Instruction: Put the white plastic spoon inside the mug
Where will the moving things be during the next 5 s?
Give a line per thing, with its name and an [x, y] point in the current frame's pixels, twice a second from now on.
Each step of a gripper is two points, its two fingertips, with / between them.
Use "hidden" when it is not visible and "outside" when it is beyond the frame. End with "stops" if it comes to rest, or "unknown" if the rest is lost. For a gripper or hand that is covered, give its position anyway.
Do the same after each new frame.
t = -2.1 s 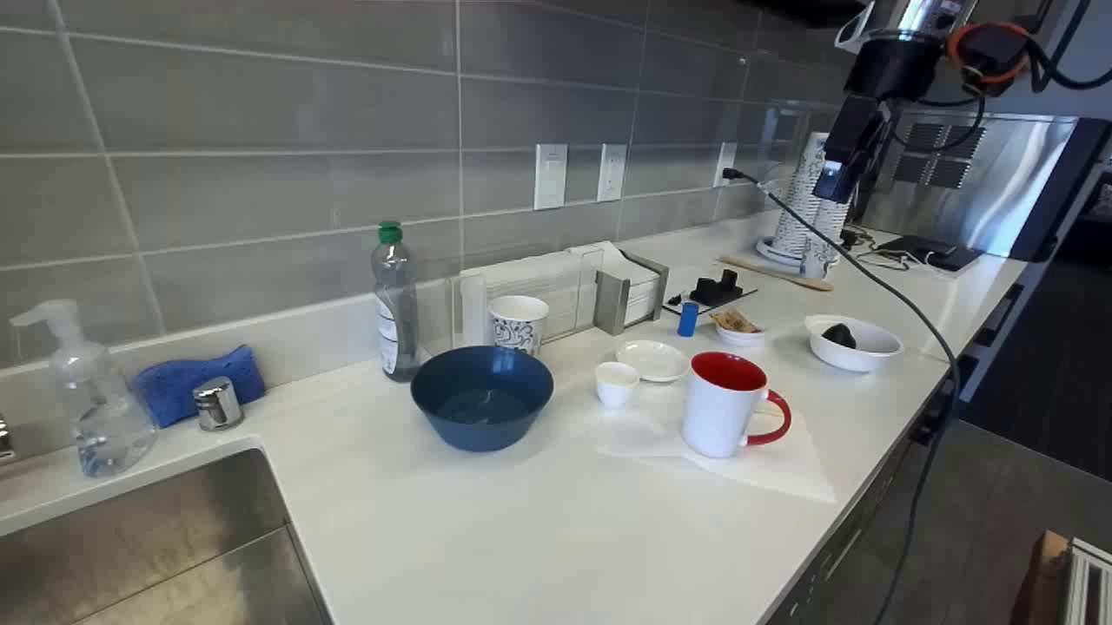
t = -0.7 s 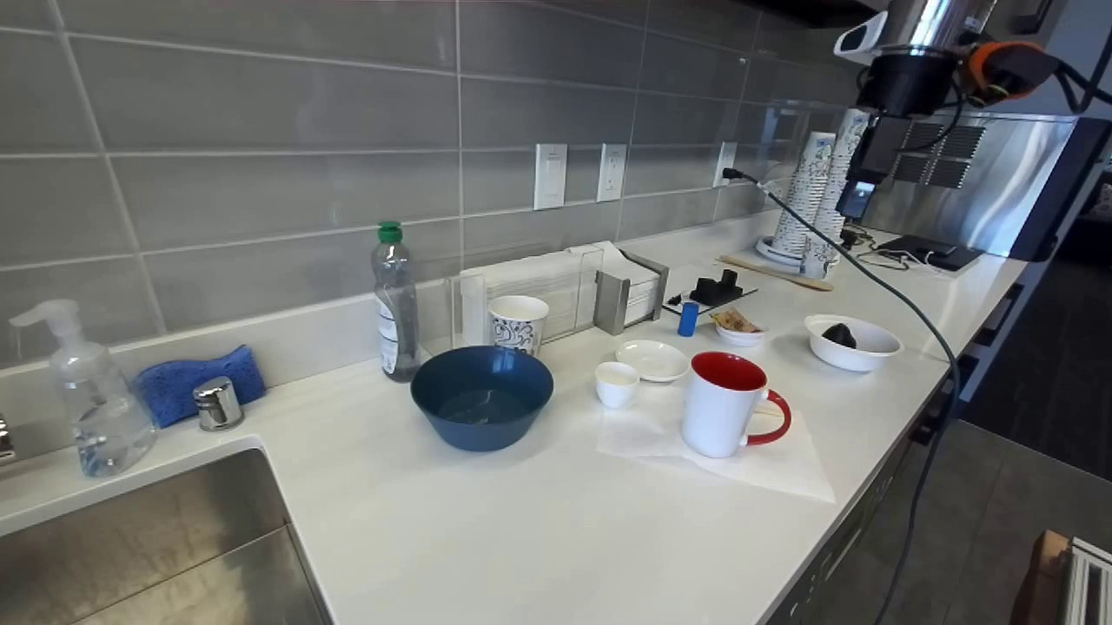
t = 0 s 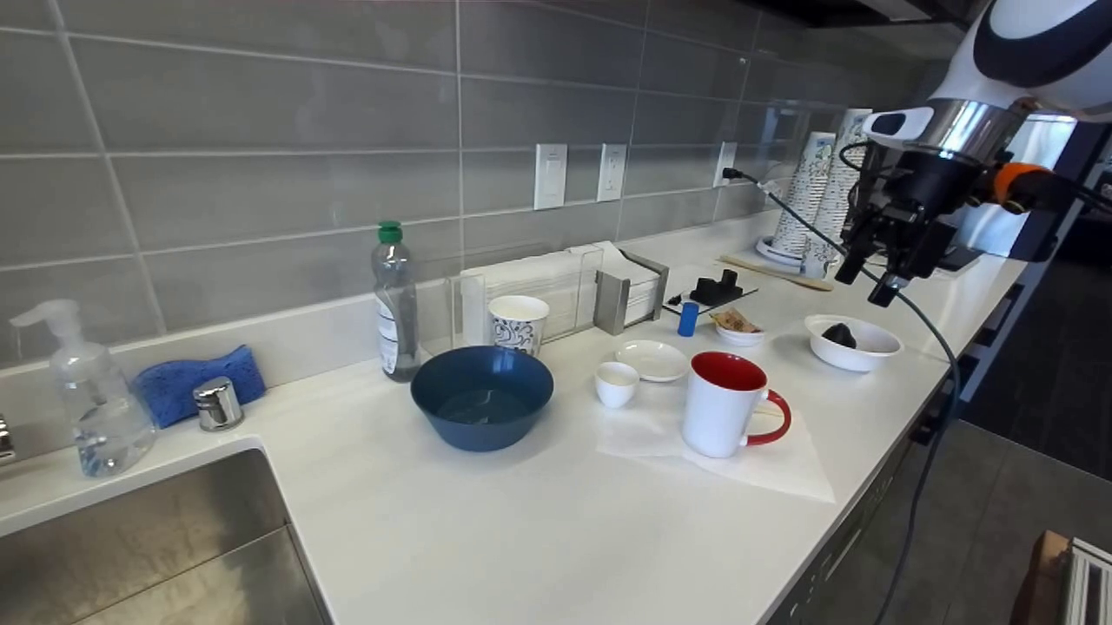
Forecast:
gripper: [846, 282]/[877, 303] [845, 278]/[877, 298] [834, 312]/[862, 339] [815, 345]/[842, 376] [797, 367]/[824, 399] [787, 384]/[816, 419] [780, 398]/[797, 421] [773, 404]/[783, 418] [767, 397]/[780, 416] [767, 403]/[775, 416] [768, 408]/[771, 414]

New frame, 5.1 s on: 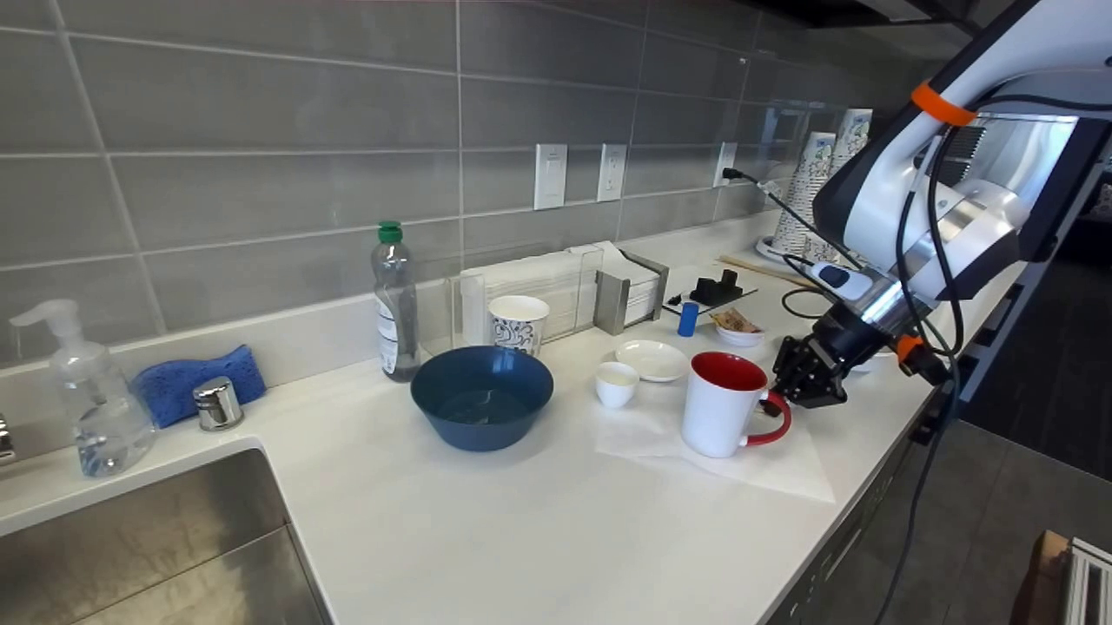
white plastic spoon: [733, 404] [725, 386] [708, 345] [711, 310] [744, 296] [768, 303] [771, 328] [760, 352] [748, 375] [744, 385] [744, 385]
gripper: [768, 408]/[771, 413] [759, 397]/[762, 402] [742, 347]/[745, 352] [750, 308]/[752, 313] [790, 285]/[795, 290] [816, 284]/[822, 289] [816, 308]/[822, 313] [796, 337]/[802, 342] [781, 341]/[797, 355] [768, 291]/[808, 326] [851, 220]/[888, 250]

